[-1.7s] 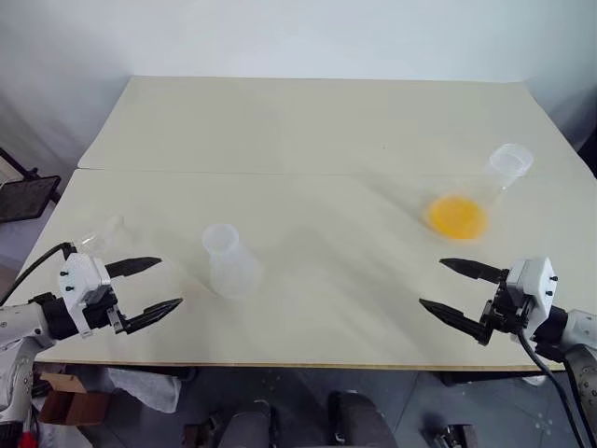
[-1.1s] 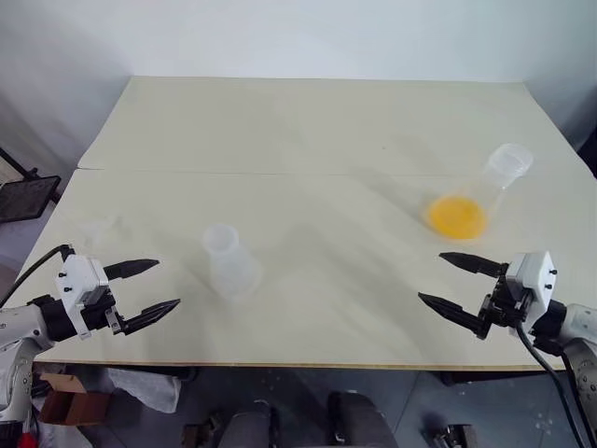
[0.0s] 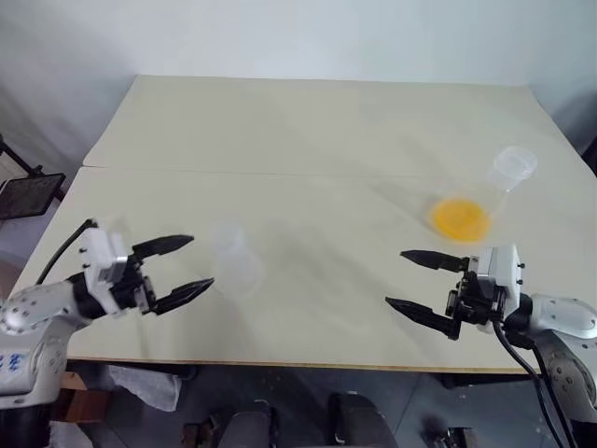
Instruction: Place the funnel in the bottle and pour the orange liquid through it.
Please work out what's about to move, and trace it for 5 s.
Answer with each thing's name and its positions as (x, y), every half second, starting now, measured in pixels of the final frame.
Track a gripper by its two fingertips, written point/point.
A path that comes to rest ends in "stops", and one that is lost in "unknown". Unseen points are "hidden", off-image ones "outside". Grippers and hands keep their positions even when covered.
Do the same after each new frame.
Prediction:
small translucent plastic bottle: (237, 261) (271, 250) (306, 238) (336, 227) (349, 223) (354, 237) stops
clear plastic funnel: (100, 224) (101, 222) (103, 221) (106, 218) (111, 210) (105, 196) (103, 211) (106, 220) (104, 219) (101, 217) (100, 212)
large clear flask with orange liquid: (482, 196) (486, 197) (489, 199) (492, 200) stops
left gripper: (194, 238)/(215, 279) (247, 224)/(263, 262) (299, 210)/(311, 244) (345, 197)/(352, 228) (360, 196)/(368, 224) (362, 209)/(369, 241) (325, 208)/(336, 248) (189, 228)/(217, 256) (141, 230)/(178, 246) (94, 232)/(138, 236) (81, 221)/(125, 221)
right gripper: (400, 253)/(385, 299) (416, 264)/(395, 306) (431, 276)/(405, 313) (446, 285)/(415, 319) (459, 286)/(420, 315) (457, 279)/(418, 308) (446, 267)/(410, 299) (417, 253)/(390, 290) (406, 249)/(383, 288) (395, 245)/(376, 286) (394, 247)/(374, 287)

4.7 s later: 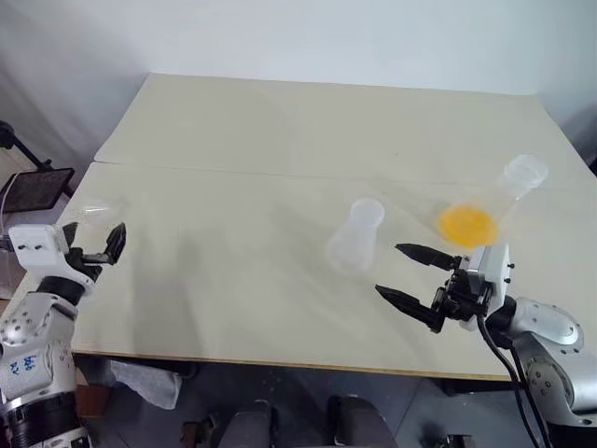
clear plastic funnel: (99, 211) (101, 212) (104, 214) (110, 220) (110, 218) (111, 216) (99, 214) (117, 189) (136, 170) (152, 173) (154, 174)
large clear flask with orange liquid: (490, 203) (492, 204) (495, 205) (496, 206) (496, 206) (496, 206) (493, 203) (504, 208) stops
left gripper: (77, 222)/(123, 222) (83, 220)/(126, 220) (88, 218)/(129, 218) (99, 216)/(138, 217) (103, 220)/(140, 222) (107, 224)/(141, 227) (87, 224)/(122, 224) (74, 205)/(109, 203) (75, 203)/(108, 203) (79, 211)/(117, 213) (103, 207)/(140, 212)

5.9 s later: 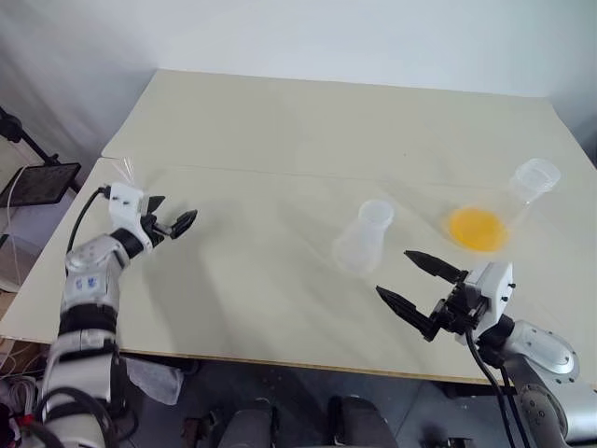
clear plastic funnel: (125, 173) (143, 175) (161, 177) (177, 181) (190, 184) (209, 221) (226, 264) (222, 282) (205, 295) (211, 290) (244, 260)
large clear flask with orange liquid: (500, 206) (504, 208) (508, 210) (509, 210) (508, 209) (505, 207) (506, 207) (509, 209) (507, 208) (507, 207) (512, 209)
left gripper: (165, 197)/(197, 210) (150, 194)/(185, 205) (139, 188)/(175, 194) (155, 195)/(181, 199) (180, 204)/(188, 207) (192, 237)/(196, 242) (198, 264)/(200, 274) (205, 248)/(206, 285) (211, 254)/(198, 290) (209, 268)/(201, 289) (229, 258)/(233, 269)
right gripper: (404, 252)/(376, 287) (400, 249)/(373, 284) (395, 244)/(369, 280) (395, 243)/(368, 278) (395, 240)/(368, 275) (400, 251)/(374, 286) (408, 261)/(382, 298) (409, 260)/(382, 296) (409, 258)/(382, 295) (409, 258)/(382, 294) (419, 262)/(391, 298)

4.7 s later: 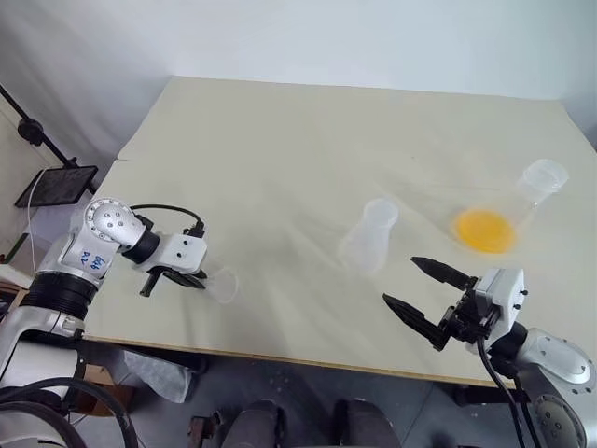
clear plastic funnel: (219, 284) (261, 244) (394, 151) (406, 172) (409, 182) (430, 240) (443, 270) (452, 281) (456, 283) (465, 281) (472, 267)
left gripper: (207, 276)/(205, 287) (244, 245)/(252, 257) (384, 172)/(388, 184) (392, 188)/(398, 199) (394, 198)/(401, 210) (394, 190)/(402, 223) (370, 193)/(375, 235) (317, 210)/(318, 256) (307, 222)/(308, 268) (309, 227)/(310, 274) (310, 227)/(312, 275)
right gripper: (409, 259)/(382, 294) (425, 264)/(396, 301) (445, 262)/(409, 298) (452, 263)/(412, 297) (447, 259)/(407, 293) (447, 260)/(407, 293) (456, 260)/(415, 290) (476, 260)/(434, 282) (487, 267)/(446, 281) (494, 277)/(462, 285) (487, 264)/(482, 265)

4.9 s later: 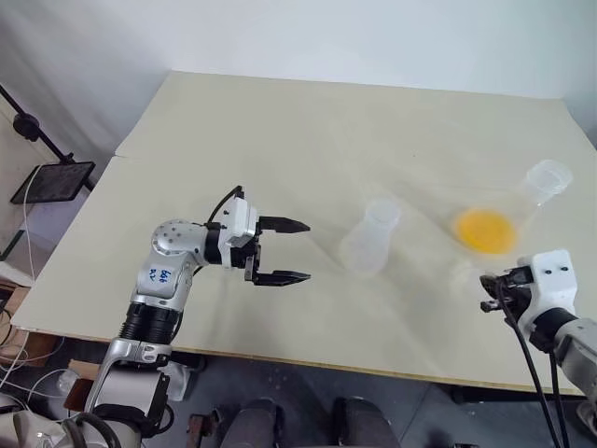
clear plastic funnel: (469, 279) (481, 220) (438, 159) (443, 186) (438, 205) (415, 201) (401, 205) (396, 207) (392, 206) (389, 206) (386, 205)
large clear flask with orange liquid: (510, 208) (513, 209) (515, 210) (517, 211) (516, 209) (518, 211) (520, 212) (523, 214) (521, 213) (518, 211) (514, 209)
left gripper: (311, 229)/(312, 276) (310, 221)/(312, 269) (307, 204)/(313, 251) (305, 205)/(313, 251) (305, 205)/(314, 251) (306, 205)/(314, 252) (306, 205)/(314, 251) (302, 203)/(310, 249) (299, 201)/(308, 245) (302, 201)/(311, 245) (304, 201)/(314, 245)
right gripper: (486, 276)/(480, 277) (492, 215)/(490, 217) (432, 163)/(431, 166) (438, 191)/(437, 194) (435, 212)/(434, 215) (412, 204)/(411, 207) (419, 209)/(428, 220) (496, 235)/(475, 247) (560, 261)/(512, 274) (557, 235)/(511, 242) (554, 209)/(510, 211)

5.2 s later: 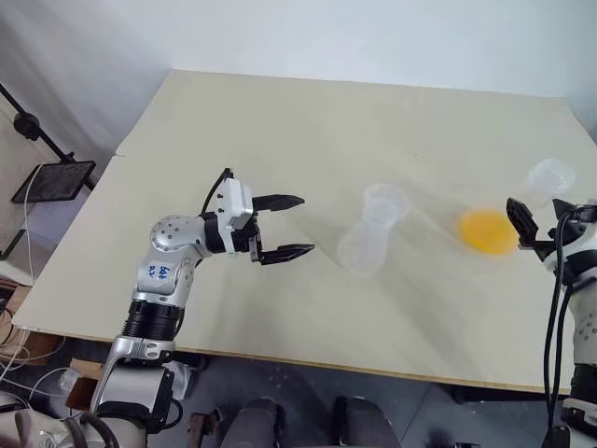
large clear flask with orange liquid: (513, 208) (512, 208) (494, 194) (452, 189) (462, 187) (466, 166) (468, 147) (465, 140) (466, 139) (468, 137) (473, 132)
left gripper: (305, 201)/(315, 245) (305, 201)/(315, 245) (304, 201)/(314, 245) (306, 202)/(315, 246) (310, 199)/(319, 245) (311, 199)/(321, 244) (314, 198)/(324, 244) (315, 197)/(325, 243) stops
right gripper: (553, 199)/(509, 198) (547, 184)/(509, 179) (530, 169)/(493, 166) (477, 147)/(433, 170) (476, 147)/(434, 175) (443, 140)/(419, 183) (426, 139)/(416, 190) (418, 143)/(415, 195) (415, 147)/(416, 198) (416, 146)/(419, 196) (418, 142)/(422, 193)

